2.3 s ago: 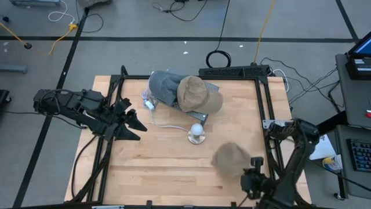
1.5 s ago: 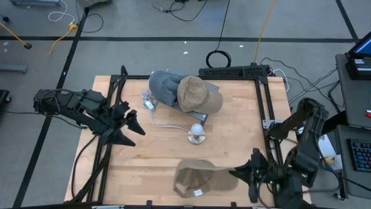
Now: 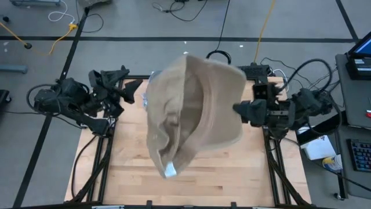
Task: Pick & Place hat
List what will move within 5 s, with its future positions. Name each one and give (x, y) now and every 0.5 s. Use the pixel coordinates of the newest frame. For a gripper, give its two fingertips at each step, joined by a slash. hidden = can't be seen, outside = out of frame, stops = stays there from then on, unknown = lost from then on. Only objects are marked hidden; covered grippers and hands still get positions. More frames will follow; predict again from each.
tan baseball cap: (191, 110) (175, 106) (163, 101) (166, 94) (165, 97) (164, 101) (164, 102) (154, 100) (139, 90) (130, 79) (129, 81)
robot's left gripper: (130, 71)/(143, 80) (136, 88)/(150, 91) (120, 99)/(140, 100) (120, 98)/(139, 102) (128, 101)/(144, 107) (137, 105)/(146, 110) (137, 111)/(139, 112) (129, 104)/(132, 106) (119, 74)/(121, 77) (109, 60)/(111, 61) (111, 60)/(111, 60)
robot's right gripper: (234, 106)/(234, 106) (207, 106)/(207, 106) (199, 103)/(199, 103) (199, 102)/(199, 102) (198, 103)/(198, 103) (196, 106)/(196, 106) (195, 106)/(195, 106) (197, 101)/(192, 104) (197, 122)/(193, 120) (220, 108)/(215, 95) (230, 104)/(229, 87)

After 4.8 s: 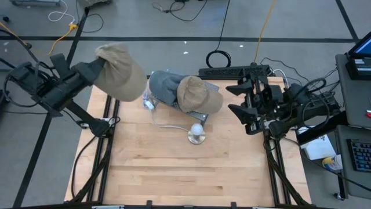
tan baseball cap: (119, 74) (145, 92) (166, 98) (183, 92) (201, 85) (201, 89) (202, 93) (202, 95) (201, 96) stops
robot's left gripper: (107, 58)/(108, 57) (122, 71)/(122, 72) (154, 81)/(154, 82) (179, 58)/(179, 57) (200, 63)/(201, 62) (203, 64)/(204, 62) (210, 75)/(211, 74) (208, 85)/(209, 85) (212, 83)/(213, 83) (196, 85)/(197, 85) (189, 84)/(191, 85)
robot's right gripper: (229, 104)/(227, 88) (231, 114)/(229, 96) (232, 115)/(227, 98) (230, 116)/(228, 100) (234, 123)/(231, 106) (232, 117)/(232, 100) (232, 117)/(233, 99) (231, 117)/(232, 100) (224, 122)/(225, 105) (223, 123)/(224, 106) (220, 126)/(221, 108)

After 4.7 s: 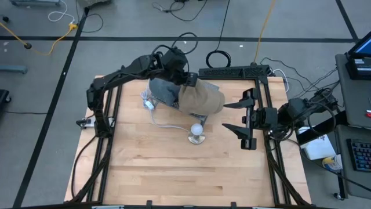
robot's left gripper: (192, 81)/(194, 82) (190, 88)/(194, 90) (182, 77)/(189, 78) (168, 68)/(176, 72) (159, 78)/(161, 89) (146, 84)/(145, 98) (147, 105)/(145, 116) (147, 119)/(144, 130) (149, 121)/(147, 132) (145, 117)/(143, 128) (144, 119)/(142, 129)
robot's right gripper: (223, 123)/(224, 106) (218, 128)/(219, 111) (218, 131)/(219, 113) (214, 120)/(218, 105) (207, 131)/(210, 117) (211, 144)/(211, 132) (219, 147)/(217, 136) (227, 143)/(225, 133) (229, 142)/(227, 131) (233, 134)/(232, 124) (235, 134)/(234, 124)

